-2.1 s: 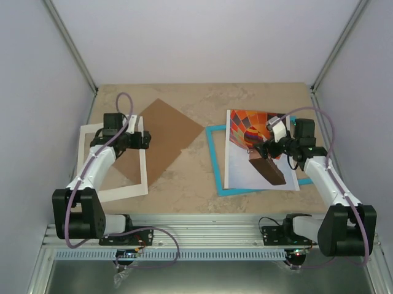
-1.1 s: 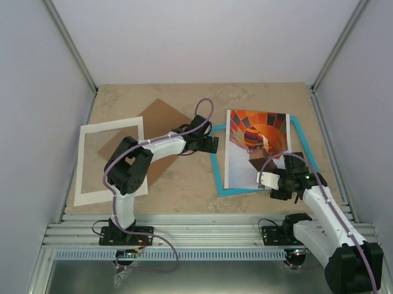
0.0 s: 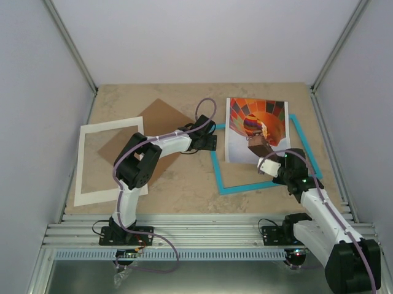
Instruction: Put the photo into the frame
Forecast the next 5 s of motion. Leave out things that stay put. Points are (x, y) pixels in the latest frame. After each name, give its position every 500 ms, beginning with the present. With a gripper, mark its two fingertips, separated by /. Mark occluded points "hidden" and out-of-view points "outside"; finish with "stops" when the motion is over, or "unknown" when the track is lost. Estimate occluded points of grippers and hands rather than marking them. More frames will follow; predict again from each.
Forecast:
hot air balloon photo: (258, 132) (240, 116) (216, 111) (215, 111) (214, 112) stops
blue wooden picture frame: (261, 152) (260, 152) (260, 152) (260, 152) (260, 153) (263, 148) (272, 134) (282, 122) (283, 128) (281, 138) (269, 156)
robot's left gripper: (198, 142)/(214, 144) (183, 133)/(202, 132) (181, 132)/(200, 141) (234, 161)/(243, 181) (238, 182)/(242, 192) (247, 186)/(249, 190) (242, 147)/(243, 148) (247, 139)/(247, 138) (246, 144)/(245, 142) (245, 138)/(243, 134) (196, 86)/(214, 85)
robot's right gripper: (275, 164)/(275, 164) (258, 127)/(258, 127) (223, 129)/(228, 120) (259, 122)/(274, 108) (275, 136)/(293, 124) (278, 123)/(295, 103) (281, 129)/(295, 99) (282, 135)/(288, 112) (271, 131)/(272, 114) (267, 123)/(267, 119) (262, 123)/(263, 118)

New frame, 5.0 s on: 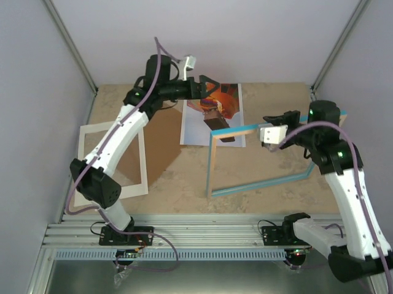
blue wooden picture frame: (270, 156) (251, 167) (232, 163) (227, 160) stops
white mat border: (111, 160) (111, 160) (111, 160) (111, 160) (111, 160) (111, 160) (113, 159) (118, 155) (121, 154) stops
brown backing board: (151, 142) (151, 142) (151, 142) (151, 142) (151, 142) (151, 142) (152, 141) (157, 138) stops
clear plastic sheet: (111, 160) (111, 160) (111, 160) (111, 160) (111, 160) (111, 160) (113, 159) (118, 155) (121, 154) stops
robot's left gripper: (202, 87)/(218, 85) (147, 94)/(172, 98) (132, 118)/(156, 121) (134, 130)/(156, 136) (127, 144)/(147, 153) (101, 162)/(121, 166) (101, 173)/(114, 175) (112, 167)/(124, 169) (116, 165)/(129, 167) stops
robot's right gripper: (264, 123)/(264, 118) (246, 131)/(247, 127) (228, 132)/(228, 129) (222, 131)/(222, 126) (217, 120)/(220, 106) (188, 133)/(194, 125) (164, 149)/(171, 147) (155, 151)/(161, 151) (149, 159)/(156, 159) (146, 156)/(155, 158) (147, 156)/(151, 158)

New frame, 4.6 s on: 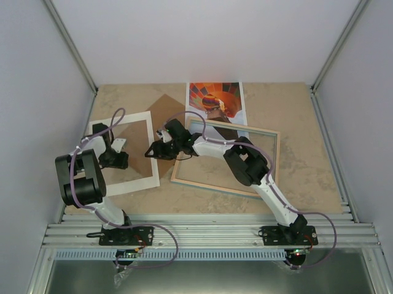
white mat border: (122, 154) (124, 152) (126, 149) (131, 145) stops
clear plastic sheet: (122, 154) (123, 150) (125, 147) (154, 109) (190, 67) (219, 105) (224, 127) (227, 142) (229, 157) stops
robot's left gripper: (116, 165)/(128, 167) (117, 165)/(128, 167) (117, 141)/(137, 144) (111, 111)/(132, 112) (116, 115)/(136, 115) (118, 115)/(137, 114) (125, 117)/(143, 116) (167, 130)/(180, 125) (174, 141)/(184, 136) (185, 146)/(190, 143) (188, 149)/(188, 149)
robot's right gripper: (146, 156)/(154, 158) (147, 156)/(150, 157) (149, 143)/(149, 143) (169, 100)/(169, 100) (224, 82)/(224, 82) (254, 114)/(254, 114) (251, 155)/(251, 155) (240, 163)/(240, 163) (238, 165)/(238, 165) (237, 165)/(237, 165) (234, 177)/(240, 160)

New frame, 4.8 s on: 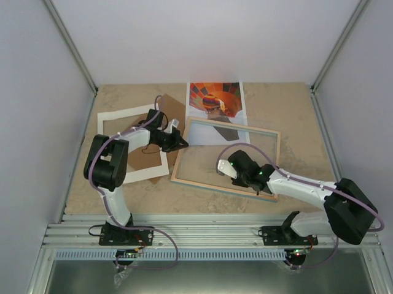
blue wooden picture frame: (229, 158) (230, 158) (231, 158) (231, 159) (232, 159) (233, 159) (233, 159) (236, 159) stops
clear plastic sheet: (229, 157) (230, 158) (231, 158) (231, 158) (232, 159) (233, 159) (233, 159) (236, 159) stops
robot's left gripper: (188, 146)/(188, 146) (189, 150)/(189, 150) (189, 150)/(189, 150) (189, 151)/(189, 151) (187, 153)/(187, 153) (188, 154)/(190, 152) (189, 152)/(192, 151) (193, 156)/(193, 155) (194, 156)/(195, 156) (194, 159)/(194, 159) (192, 159)/(192, 159)
robot's right gripper: (235, 172)/(237, 165) (242, 171)/(252, 151) (275, 150)/(288, 145) (275, 154)/(286, 155) (276, 154)/(285, 156) (277, 154)/(285, 156) (277, 153)/(285, 155) (278, 153)/(286, 155) (285, 153)/(291, 156) (285, 153)/(290, 156) (285, 151)/(288, 153)

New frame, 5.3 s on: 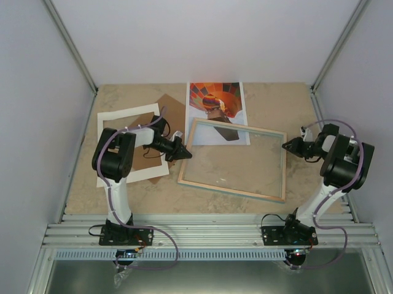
robot's left gripper: (191, 157)/(192, 157) (193, 158)/(193, 158) (193, 162)/(193, 161) (195, 163)/(195, 163) (193, 156)/(193, 155) (193, 159)/(193, 159) (185, 159)/(192, 153) (189, 155)/(191, 153) (192, 154)/(192, 154) (194, 148)/(194, 148) (194, 150)/(194, 149)

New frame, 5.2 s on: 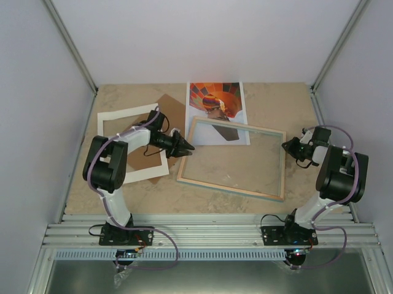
robot's left gripper: (192, 154)/(194, 149) (192, 153)/(192, 153) (194, 145)/(195, 145) (193, 153)/(194, 152) (193, 156)/(193, 156) (191, 160)/(191, 159) (186, 164)/(195, 154) (172, 149)/(190, 140) (154, 134)/(174, 140) (129, 152)/(143, 170) (91, 150)/(113, 159)
robot's right gripper: (283, 145)/(285, 147) (283, 145)/(285, 147) (283, 145)/(285, 146) (283, 145)/(285, 146) (283, 145)/(285, 146) (283, 145)/(285, 146) (283, 145)/(285, 146) (283, 145)/(284, 146) (278, 139)/(290, 145) (272, 129)/(288, 125) (262, 134)/(277, 126)

